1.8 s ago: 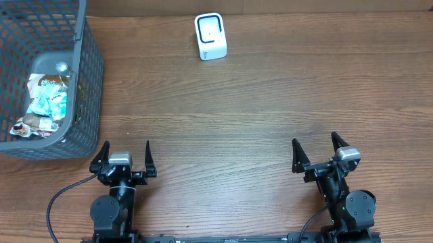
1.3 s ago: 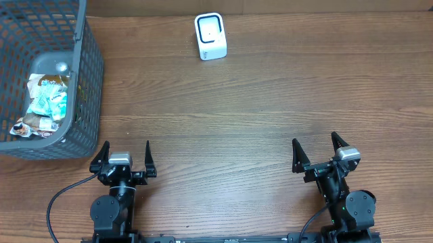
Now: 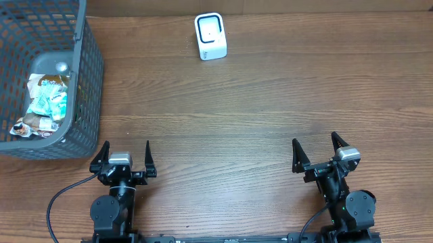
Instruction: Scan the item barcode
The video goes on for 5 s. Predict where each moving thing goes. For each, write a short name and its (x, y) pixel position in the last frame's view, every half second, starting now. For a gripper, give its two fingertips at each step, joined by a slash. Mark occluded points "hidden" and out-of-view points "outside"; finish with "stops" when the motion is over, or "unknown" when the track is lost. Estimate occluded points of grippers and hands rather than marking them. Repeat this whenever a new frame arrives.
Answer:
robot's left gripper: (110, 143)/(147, 142) (110, 143)/(147, 142) (110, 143)/(147, 142) (110, 143)/(147, 142) (110, 143)/(147, 142) (110, 143)/(147, 142) (110, 143)/(147, 142) (110, 143)/(147, 142) (110, 143)/(147, 142) (89, 134)/(136, 135) (40, 173)/(98, 185)

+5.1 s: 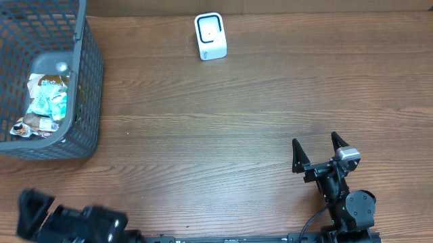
robot's left gripper: (26, 187)/(88, 201) outside outside outside outside/(33, 217) outside/(13, 54) outside (11, 13)/(65, 7) outside/(15, 37) outside/(27, 45) (38, 67)/(69, 63)

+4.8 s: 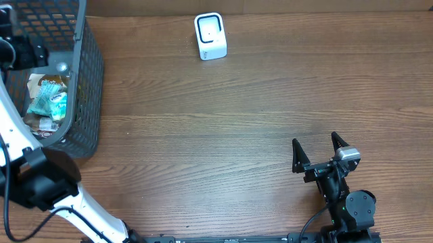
yellow bottle with silver cap: (67, 82) (67, 82) (67, 82) (67, 82) (66, 81) (32, 39) (36, 8) (111, 28) (187, 55) (234, 72) (238, 78)
robot's left gripper: (17, 62)/(52, 56) (54, 66)/(83, 65) (63, 75)/(84, 73) (65, 77)/(84, 75) (67, 76)/(78, 74) outside/(11, 11) outside (110, 13)/(126, 9) (197, 40)/(212, 39) (234, 64)/(246, 64) (233, 65)/(245, 65)

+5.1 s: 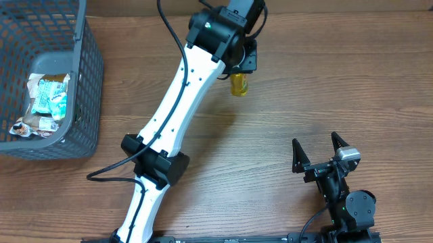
yellow bottle with silver cap: (239, 79) (245, 88) (250, 95) (260, 102) (262, 105) (260, 108) stops
robot's left gripper: (233, 66)/(246, 65) (239, 73)/(251, 72) (245, 83)/(256, 81) (258, 91)/(270, 90) (260, 92)/(272, 92) (258, 97)/(269, 96) (257, 102)/(267, 101) (247, 100)/(277, 100) (249, 93)/(282, 95) (240, 80)/(276, 82) (187, 70)/(225, 70)

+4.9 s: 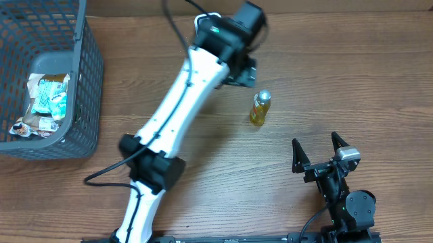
green tissue pack: (59, 106) hidden (59, 106) (59, 106) (59, 106) (59, 106) hidden hidden hidden hidden (78, 43)
robot's left gripper: (203, 76)/(240, 78) (103, 53)/(147, 42) (44, 71)/(86, 51) outside/(31, 75) (26, 118)/(56, 92) (50, 122)/(79, 102) (58, 125)/(83, 108) (58, 126)/(86, 107) (66, 123)/(83, 112) (29, 82)/(48, 68) (41, 48)/(63, 35)

